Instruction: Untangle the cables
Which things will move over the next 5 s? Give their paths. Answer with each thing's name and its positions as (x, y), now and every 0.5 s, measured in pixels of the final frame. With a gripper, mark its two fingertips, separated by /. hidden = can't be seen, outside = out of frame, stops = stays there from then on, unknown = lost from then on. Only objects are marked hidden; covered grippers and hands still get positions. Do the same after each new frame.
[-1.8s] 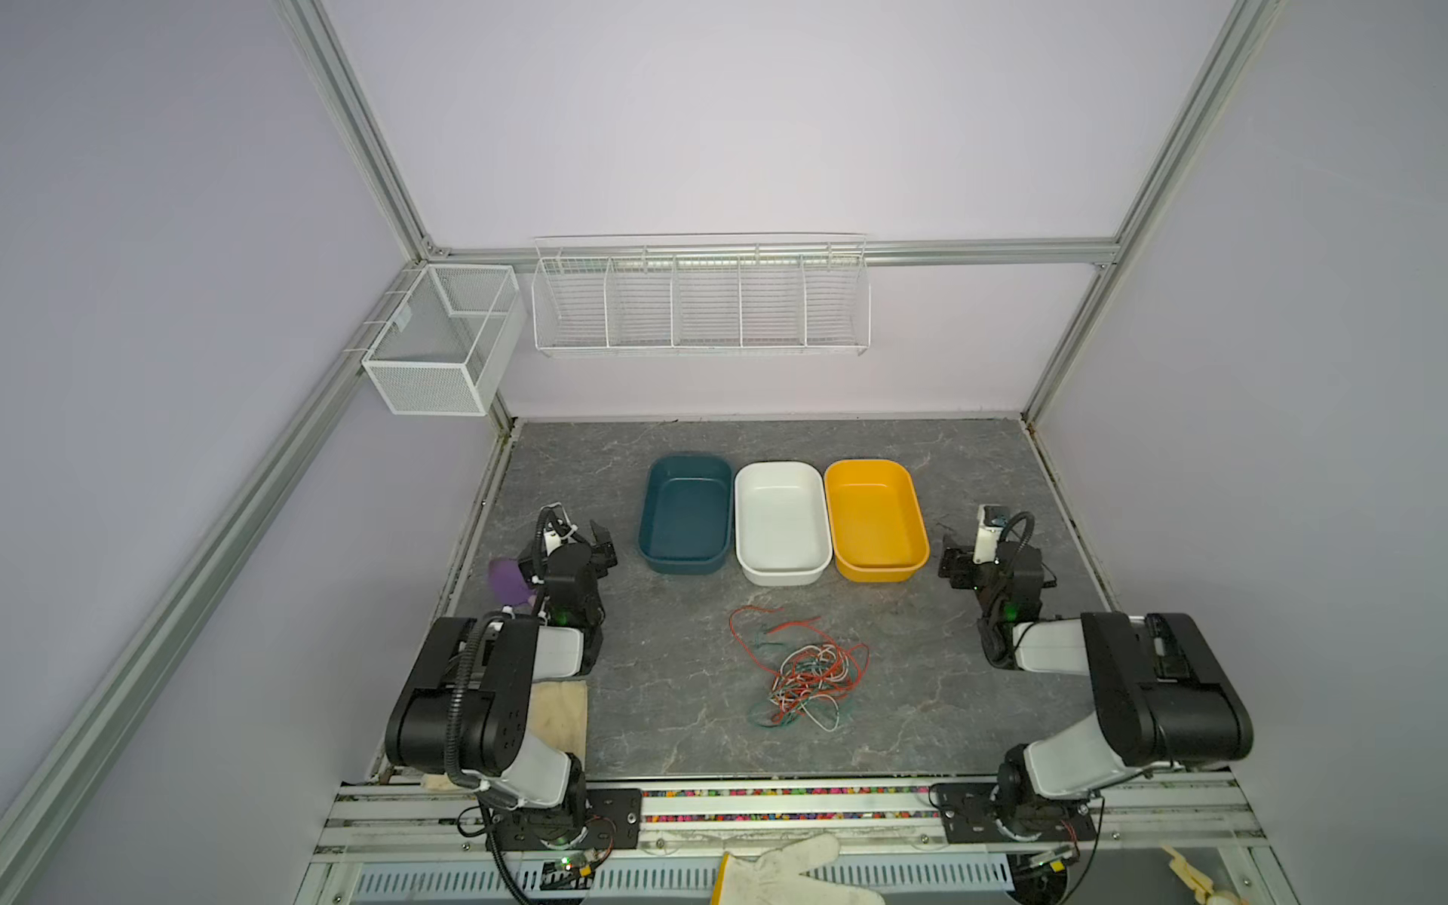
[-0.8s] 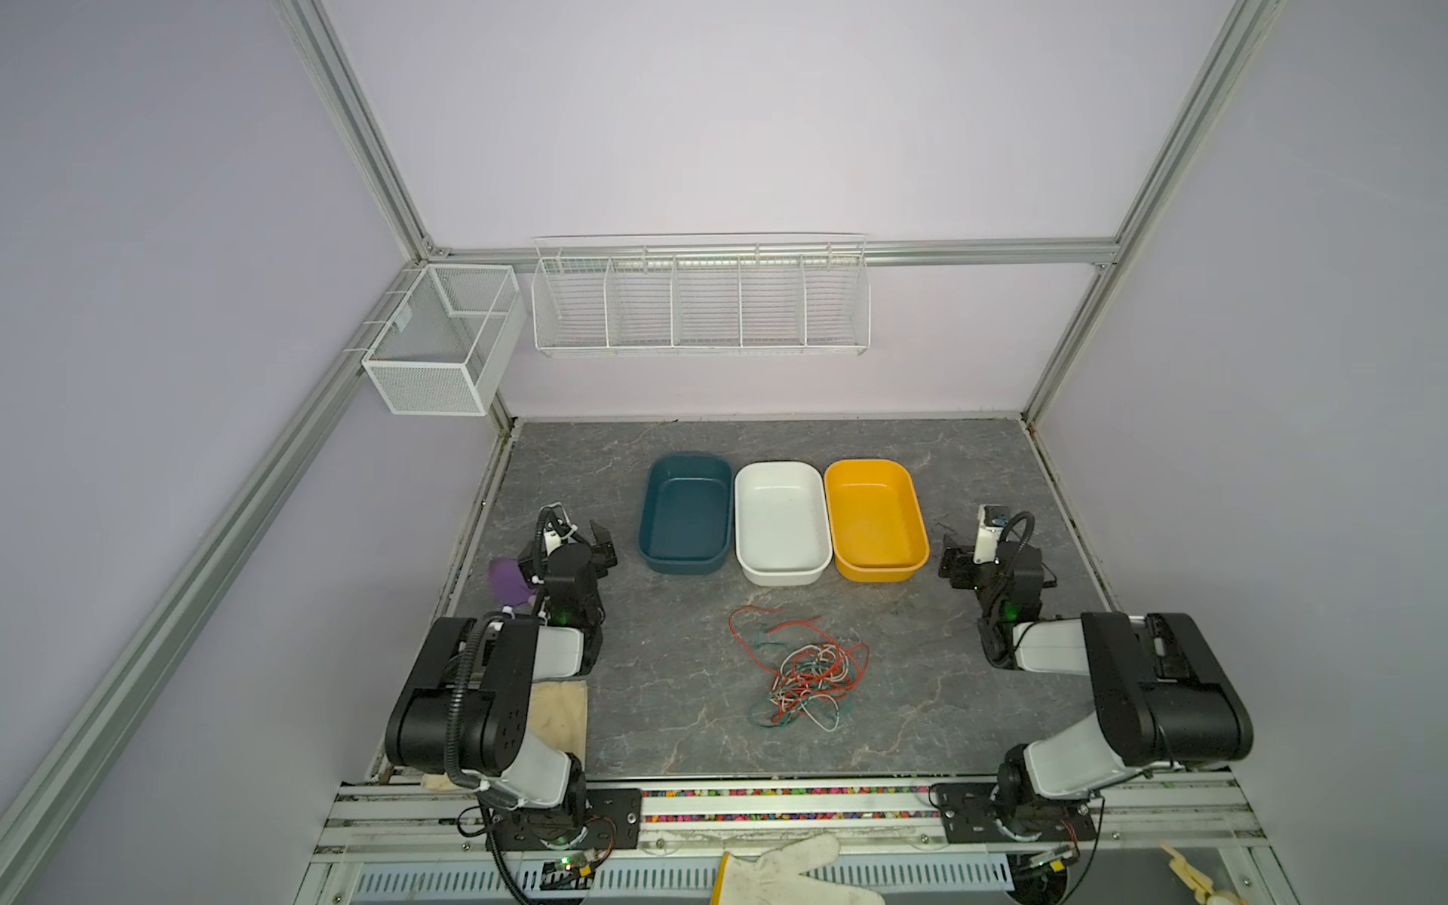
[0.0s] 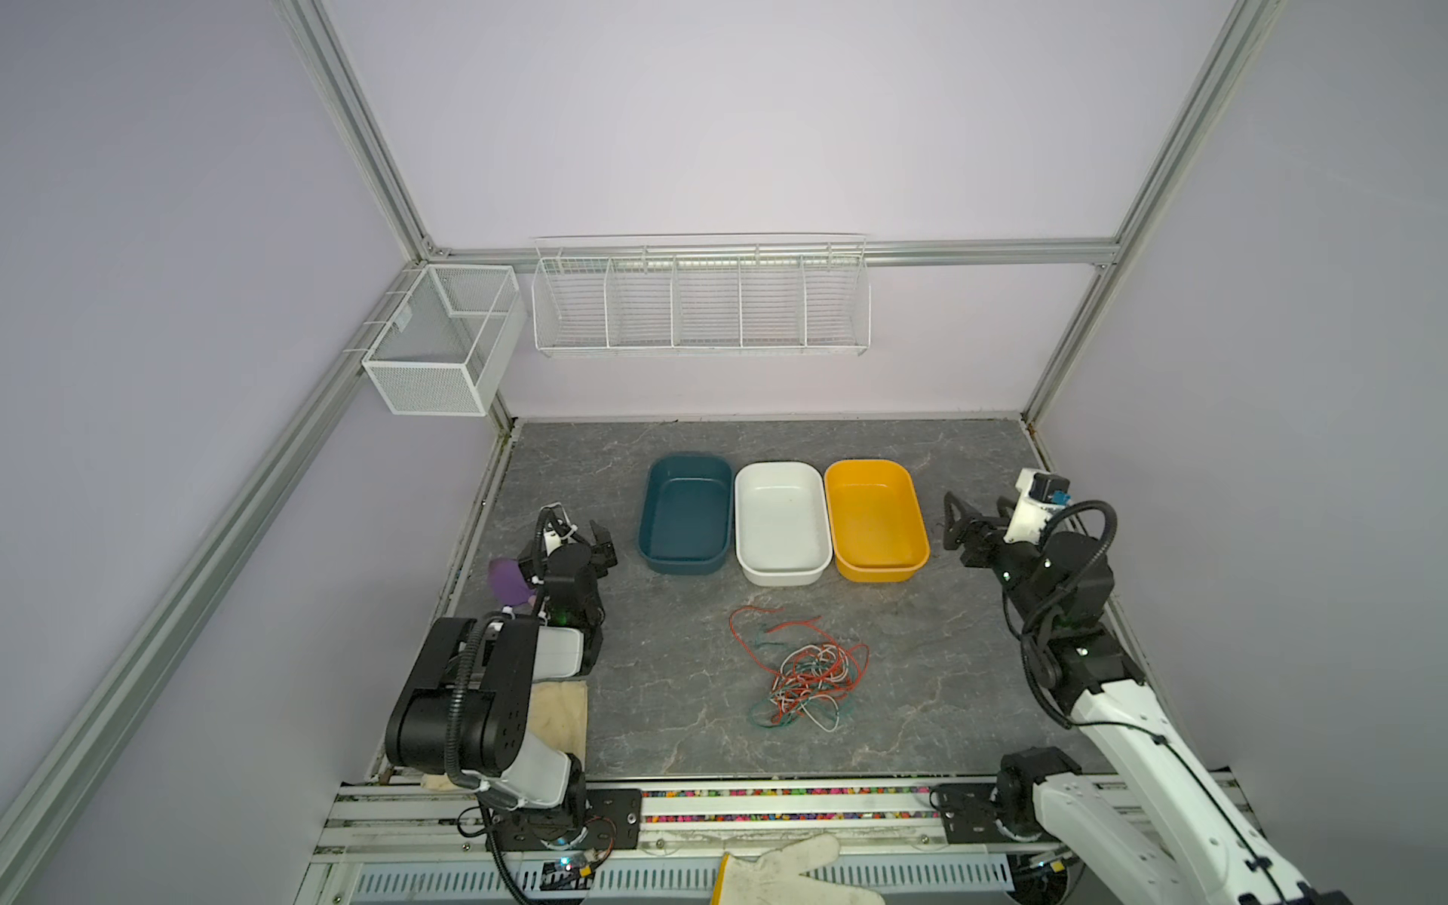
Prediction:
red cable: (819, 665) (819, 665) (819, 665) (819, 665) (819, 665) (819, 665) (814, 665) (808, 666) (810, 666) (821, 660) (842, 638)
robot's left gripper: (535, 542)/(591, 525) (531, 539)/(588, 523) (501, 508)/(552, 474) (626, 566)/(682, 549) (675, 610)/(730, 597) (706, 637)/(756, 626) (735, 654)/(784, 644) (754, 663)/(792, 656) (757, 665)/(790, 658) (758, 668)/(780, 663) (758, 664)/(763, 663)
robot's right gripper: (946, 495)/(996, 499) (905, 539)/(942, 542) (857, 603)/(901, 594) (854, 642)/(884, 631) (849, 676)/(869, 667) (848, 672)/(857, 668) (830, 669)/(833, 667) (812, 661)/(814, 659) (822, 643)/(824, 641) (848, 632)/(851, 629) (879, 607)/(882, 605)

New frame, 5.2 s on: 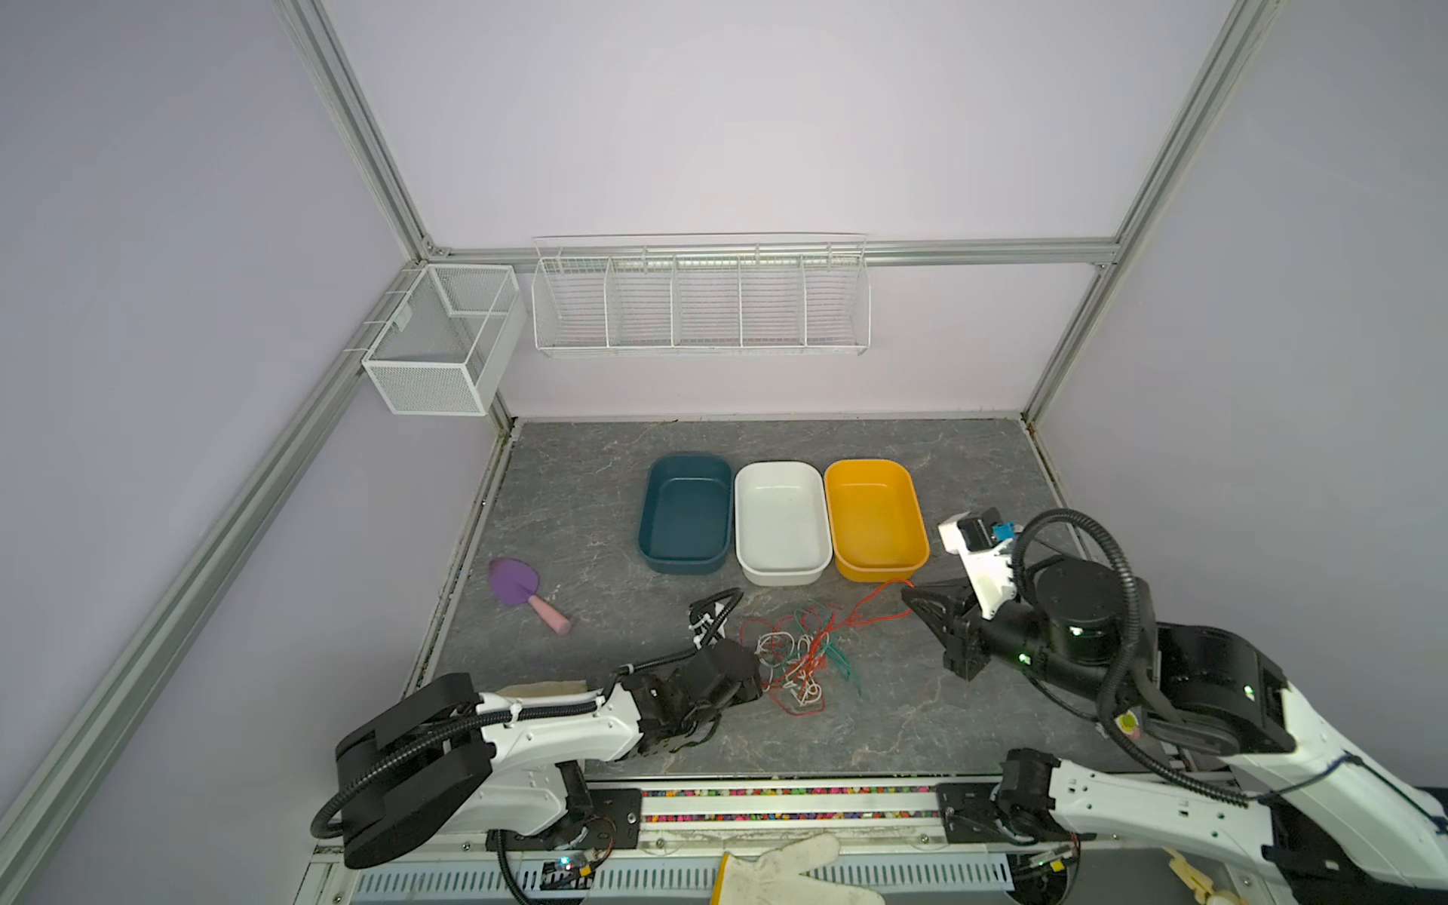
red cable: (853, 627) (930, 595) (1006, 562) (1032, 538) (986, 531) (946, 510) (912, 503) (889, 505) (873, 523) (869, 534) (866, 536)
green cable: (814, 663) (802, 667) (790, 672) (782, 673) (779, 667) (771, 667) stops
robot's left gripper: (753, 662)/(755, 661) (706, 663)/(708, 662) (696, 669)/(697, 668) (717, 655)/(727, 653) (742, 626)/(772, 622) (710, 581)/(771, 579) (632, 535)/(701, 533) (605, 509)/(670, 499) stops
robot's right gripper: (903, 593)/(906, 590) (976, 572)/(979, 570) (1075, 538)/(1080, 537) (1066, 528)/(1071, 526) (1023, 512)/(1028, 511) (979, 486)/(983, 485) (938, 459)/(942, 459) (908, 469)/(912, 469) (892, 489)/(895, 489) (882, 511)/(885, 511) (871, 526)/(879, 528)

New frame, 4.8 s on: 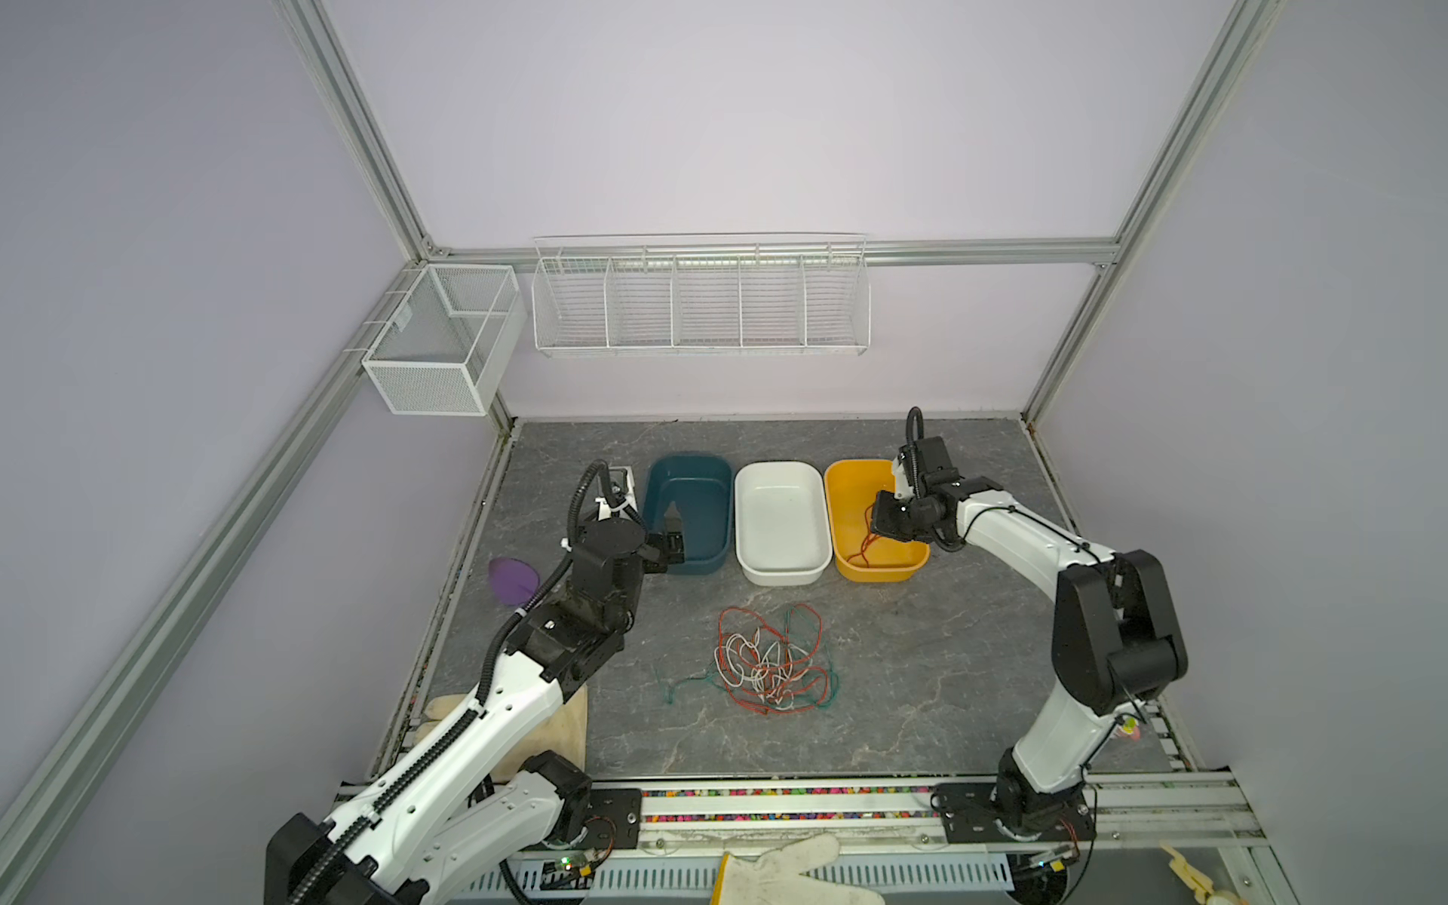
red cable: (778, 647) (778, 647) (778, 647) (778, 647) (778, 647) (778, 647) (778, 647) (782, 639) (793, 613) (815, 588) (834, 562)
white cable: (760, 663) (760, 663) (760, 663) (760, 663) (760, 663) (760, 663) (760, 663) (760, 663) (767, 663) (779, 663) (790, 664)
robot's left gripper: (604, 508)/(671, 506) (606, 510)/(673, 508) (606, 510)/(673, 508) (610, 514)/(676, 514) (611, 514)/(677, 515) (626, 514)/(691, 520) (684, 541)/(737, 580) (712, 556)/(755, 606) (715, 559)/(757, 612) stops
robot's right gripper: (875, 524)/(878, 525) (871, 527)/(884, 530) (864, 519)/(887, 522) (814, 591)/(843, 589) (821, 621)/(847, 629) (804, 628)/(828, 636) (806, 630)/(817, 633) (810, 619)/(813, 619) (819, 584)/(821, 584) (841, 557)/(844, 557) (861, 521)/(863, 520)

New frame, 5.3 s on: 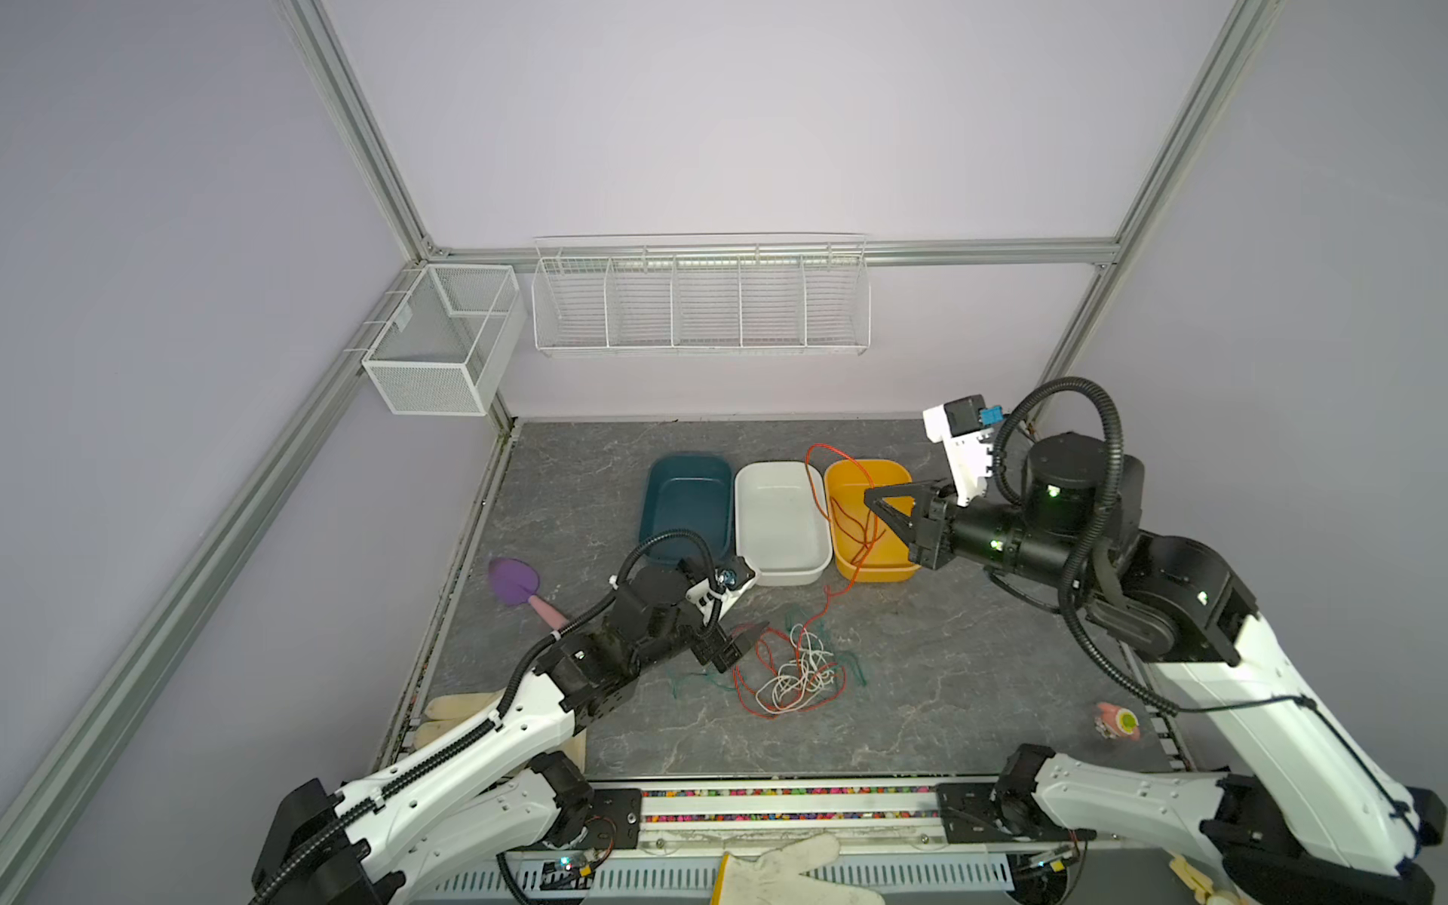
red cable: (837, 543) (838, 504) (876, 495) (909, 463) (900, 457) (887, 486) (875, 514) (882, 524) stops
robot's right gripper: (865, 496)/(868, 495) (879, 453)/(882, 452) (905, 431)/(909, 430) (945, 407)/(949, 407) (932, 391)/(935, 391) (903, 429)/(906, 430) (891, 481)/(893, 482) (916, 498)/(919, 499) (914, 517)/(917, 518) (894, 519)/(897, 520) (880, 520)/(890, 523)

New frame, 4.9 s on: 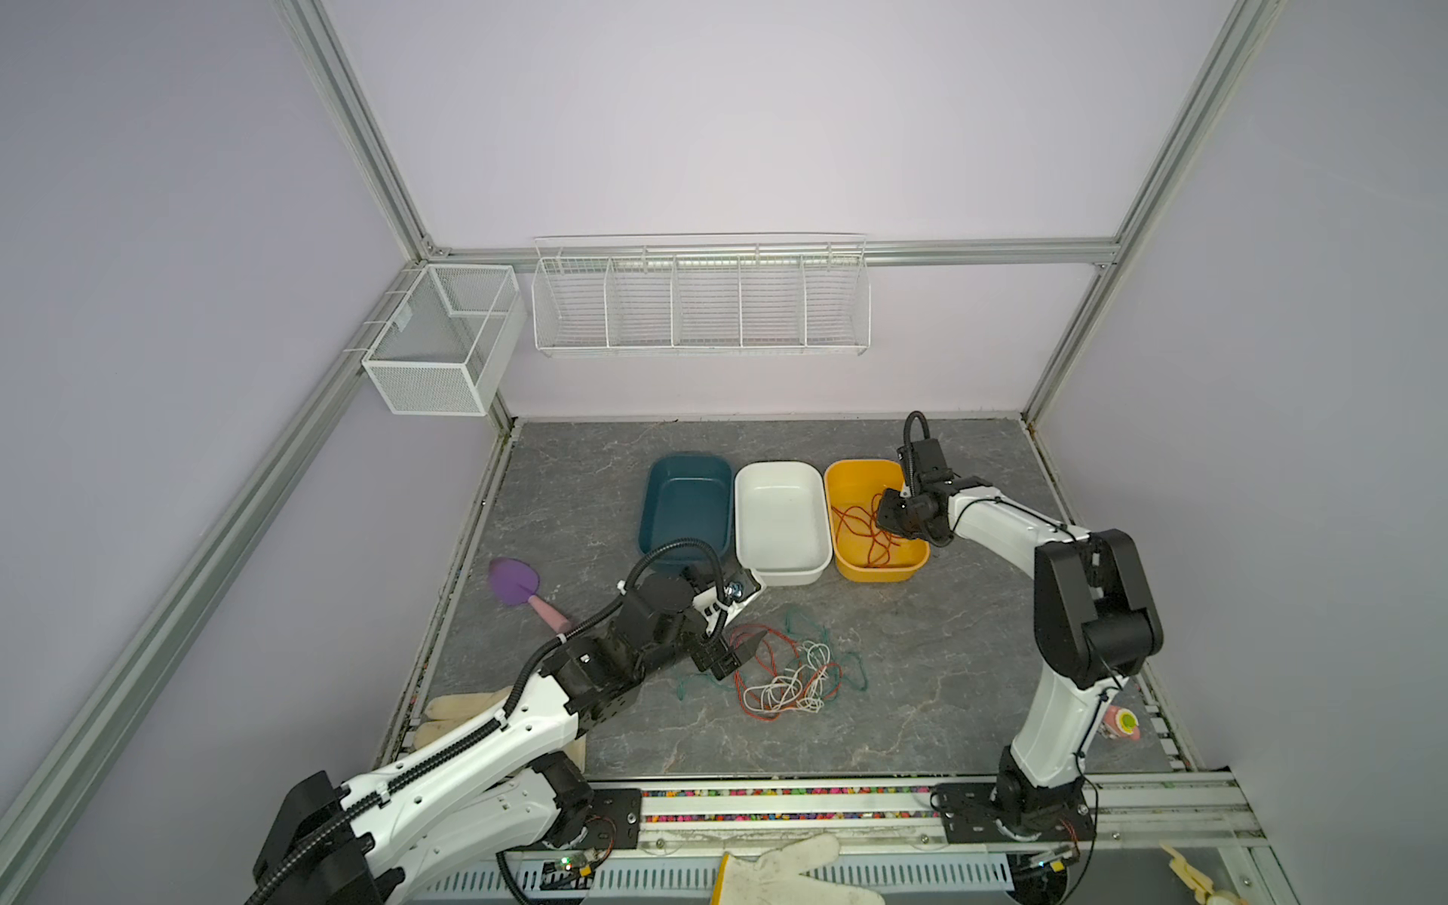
white cable: (785, 681) (785, 681) (785, 681) (787, 681) (790, 681) (790, 681) (790, 681) (790, 681) (790, 679) (780, 669) (747, 652)
robot's left gripper: (726, 575)/(762, 631) (727, 576)/(762, 633) (724, 572)/(766, 622) (725, 594)/(777, 622) (746, 654)/(799, 684) (747, 674)/(791, 696) (760, 684)/(789, 699) (770, 690)/(780, 696) (781, 678)/(783, 679) (777, 649)/(779, 650) (714, 605)/(715, 605)
robot's right gripper: (887, 521)/(891, 522) (871, 505)/(898, 512) (871, 511)/(914, 518) (838, 619)/(883, 608) (837, 673)/(875, 660) (830, 677)/(867, 665) (827, 679)/(864, 667) (826, 679)/(863, 667) (819, 681)/(856, 670) (816, 681)/(851, 674) (804, 667)/(838, 660)

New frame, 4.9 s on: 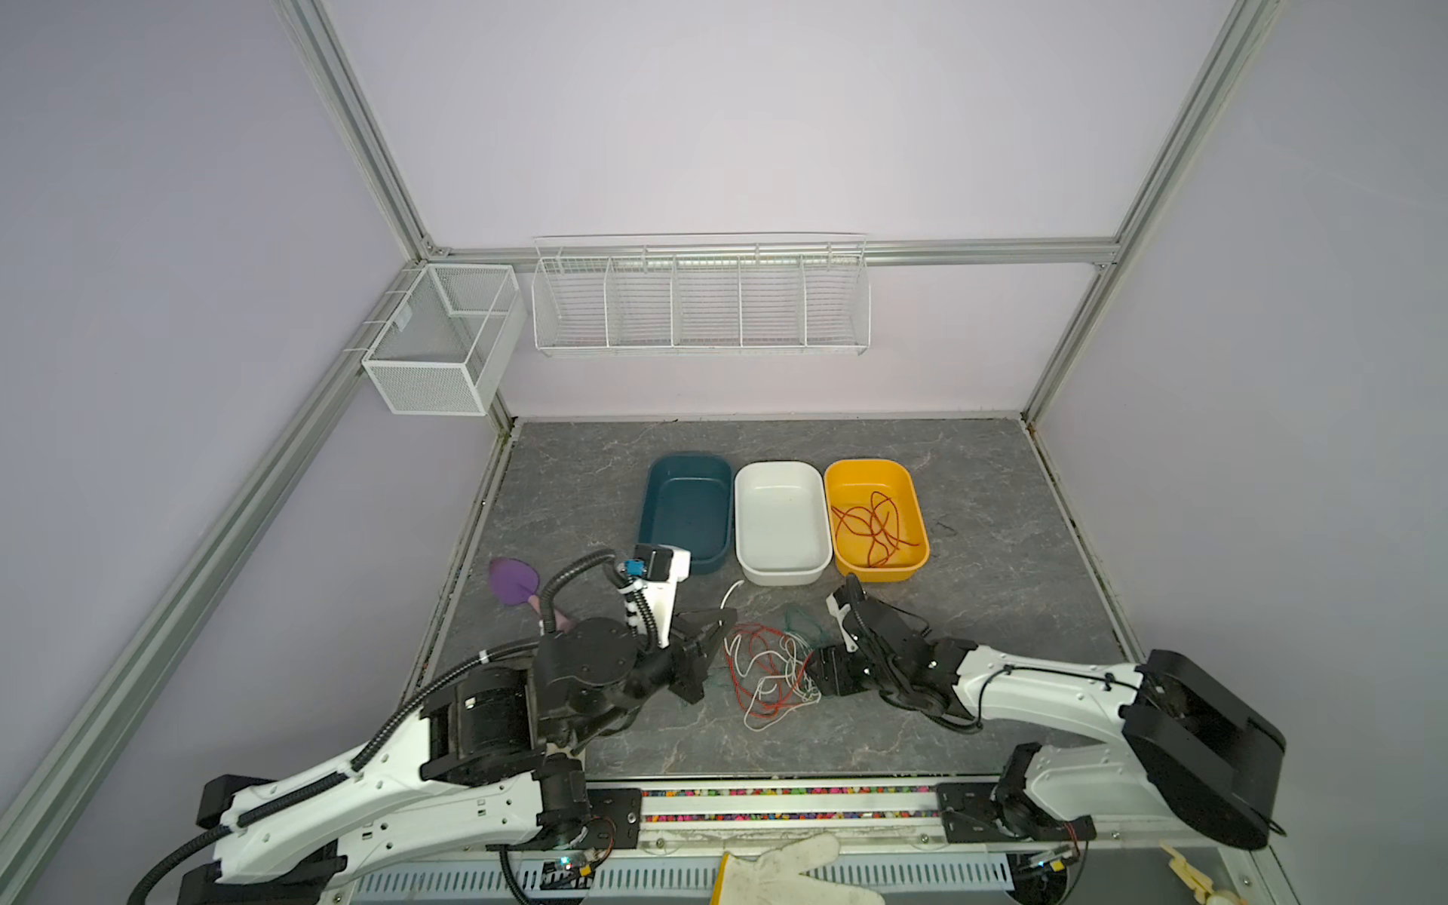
white cable: (758, 658) (705, 624) (670, 572) (658, 541) (664, 562) (669, 539) (694, 524) stops
robot's left gripper: (733, 613)/(735, 614) (646, 569)/(648, 569) (620, 527)/(622, 527) (626, 503)/(629, 503) (663, 510)/(665, 511) (663, 483)/(665, 484) (671, 466)/(673, 466) (686, 455)/(688, 455) (690, 471)/(691, 471) (694, 502)/(695, 503) (693, 517)/(695, 517)
robot's right gripper: (805, 668)/(839, 661) (800, 665)/(836, 657) (799, 664)/(836, 657) (796, 665)/(836, 655) (814, 658)/(860, 643) (836, 602)/(886, 586) (806, 580)/(850, 562) (768, 641)/(801, 607) stops

